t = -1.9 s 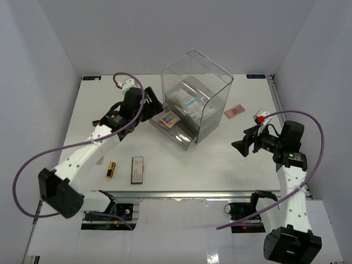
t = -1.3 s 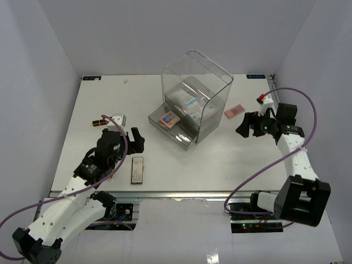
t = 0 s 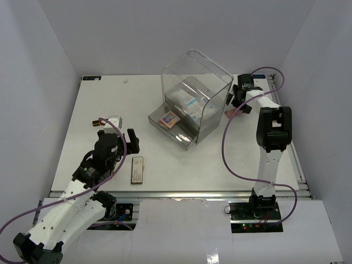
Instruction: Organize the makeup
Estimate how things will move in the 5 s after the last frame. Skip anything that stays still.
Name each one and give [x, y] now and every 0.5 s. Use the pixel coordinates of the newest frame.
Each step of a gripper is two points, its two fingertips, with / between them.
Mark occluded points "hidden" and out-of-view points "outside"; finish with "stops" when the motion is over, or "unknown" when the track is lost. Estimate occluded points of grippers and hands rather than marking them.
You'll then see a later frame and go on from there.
pink blush palette: [234, 111] [234, 111] [236, 112] [238, 120] [240, 128] [216, 145] [185, 141] [180, 133] stops
robot's left gripper: [118, 139]/[137, 139] [118, 139]/[137, 138] [118, 139]/[136, 138] [117, 139]/[136, 138] [117, 138]/[136, 138] [117, 138]/[136, 137] [116, 138]/[135, 137] [116, 138]/[134, 137] [116, 138]/[134, 137] [125, 142]/[143, 141] [131, 165]/[148, 161]
robot's right gripper: [229, 105]/[243, 112] [229, 107]/[243, 114] [233, 110]/[242, 114] [235, 116]/[243, 119] [237, 126]/[246, 124] [213, 149]/[216, 139] [170, 142]/[170, 131] [172, 127]/[175, 117] [174, 134]/[179, 119] [182, 136]/[185, 117] [213, 147]/[219, 130]

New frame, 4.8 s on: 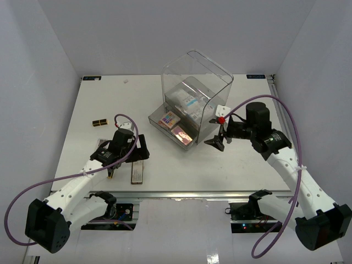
beige rectangular makeup case: [137, 170] [137, 170] [137, 170] [145, 159] [166, 135] [181, 121] [184, 124] [186, 128] stops
robot's left gripper: [131, 156]/[148, 153] [131, 168]/[148, 164] [130, 171]/[144, 168] [133, 167]/[144, 165] [168, 133]/[177, 128] [176, 123]/[184, 117] [178, 125]/[186, 118] [174, 124]/[187, 115] [126, 120]/[142, 112] [108, 153]/[121, 140] [98, 145]/[114, 137]
robot's right gripper: [204, 141]/[209, 122] [214, 146]/[220, 128] [217, 144]/[223, 126] [217, 144]/[224, 126] [219, 141]/[226, 124] stops

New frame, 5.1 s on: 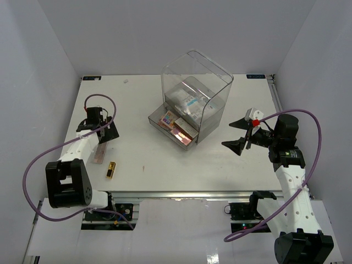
long nude eyeshadow palette: [101, 151] [101, 151] [101, 151] [103, 149] [113, 132] [145, 122] [168, 119] [172, 120] [174, 123] [177, 128] [177, 129]
robot's left gripper: [97, 143]/[114, 137] [90, 144]/[107, 141] [96, 147]/[111, 145] [97, 145]/[108, 142] [104, 129]/[113, 124] [141, 114]/[147, 109] [163, 115]/[169, 107] [166, 117]/[173, 109] [166, 119]/[174, 110] [165, 115]/[176, 106] [145, 110]/[160, 108]
robot's right gripper: [222, 142]/[229, 124] [221, 142]/[229, 124] [221, 142]/[229, 124] [221, 142]/[229, 124] [222, 141]/[229, 124] [222, 140]/[230, 124] [223, 140]/[232, 124] [223, 140]/[232, 124] [224, 140]/[232, 124] [223, 140]/[232, 124] [222, 149]/[228, 129]

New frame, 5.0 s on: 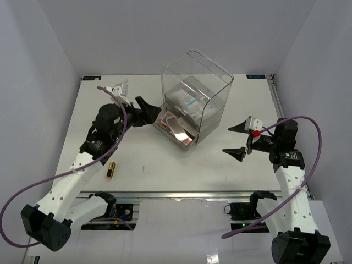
clear acrylic makeup organizer: [196, 97] [196, 97] [196, 97] [197, 96] [199, 93] [201, 90] [204, 89] stops
clear organizer drawer: [177, 125] [177, 125] [177, 125] [179, 123] [184, 118] [189, 112] [194, 109] [197, 108] stops
robot's left gripper: [145, 110]/[160, 108] [137, 127]/[153, 130] [127, 135]/[141, 134] [118, 148]/[132, 144] [117, 153]/[131, 149] [117, 153]/[131, 149] [118, 152]/[132, 148] [133, 148]/[146, 144] [159, 141]/[167, 136] [181, 124]/[185, 120] [187, 117]/[190, 114]
robot's right gripper: [222, 149]/[228, 129] [216, 158]/[216, 138] [179, 162]/[179, 155] [160, 149]/[161, 146] [161, 146]/[166, 133] [166, 133]/[174, 119] [174, 120]/[184, 107] [175, 131]/[181, 115] [204, 142]/[208, 121] [221, 139]/[228, 120] [221, 138]/[228, 119]

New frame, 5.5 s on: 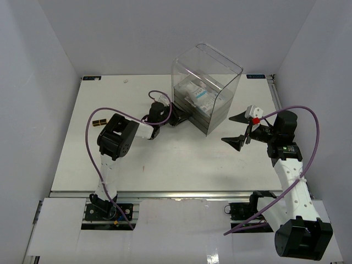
clear organizer drawer: [197, 113] [195, 115] [186, 122] [184, 124] stops
black and gold lipstick: [100, 123] [100, 123] [100, 123] [100, 123] [100, 123] [100, 123] [102, 123] [106, 123] [144, 117] [166, 116] [178, 116]
robot's left gripper: [188, 117]/[190, 115] [188, 117]/[188, 116] [175, 129]/[176, 129] [169, 132]/[176, 128] [118, 129]/[129, 117] [98, 138]/[102, 122] [97, 131]/[101, 118] [102, 125]/[103, 121] [138, 118]/[139, 114] [169, 118]/[172, 116] [176, 116]/[180, 114]

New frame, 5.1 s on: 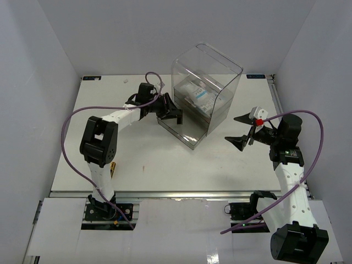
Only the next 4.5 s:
black and gold lipstick: [179, 117] [181, 125] stops
robot's left gripper: [176, 116]/[181, 113] [175, 113]/[181, 110] [129, 116]/[141, 114] [101, 123]/[119, 119] [89, 132]/[108, 129] [87, 136]/[107, 134] [87, 138]/[107, 135] [89, 138]/[108, 135] [93, 140]/[111, 137] [95, 141]/[113, 138]
robot's right gripper: [225, 136]/[234, 118] [224, 139]/[231, 121] [197, 167]/[191, 148] [158, 169]/[144, 156] [126, 174]/[110, 164] [114, 173]/[101, 164] [112, 171]/[106, 168] [127, 170]/[122, 168] [150, 173]/[144, 169] [150, 174]/[141, 167]

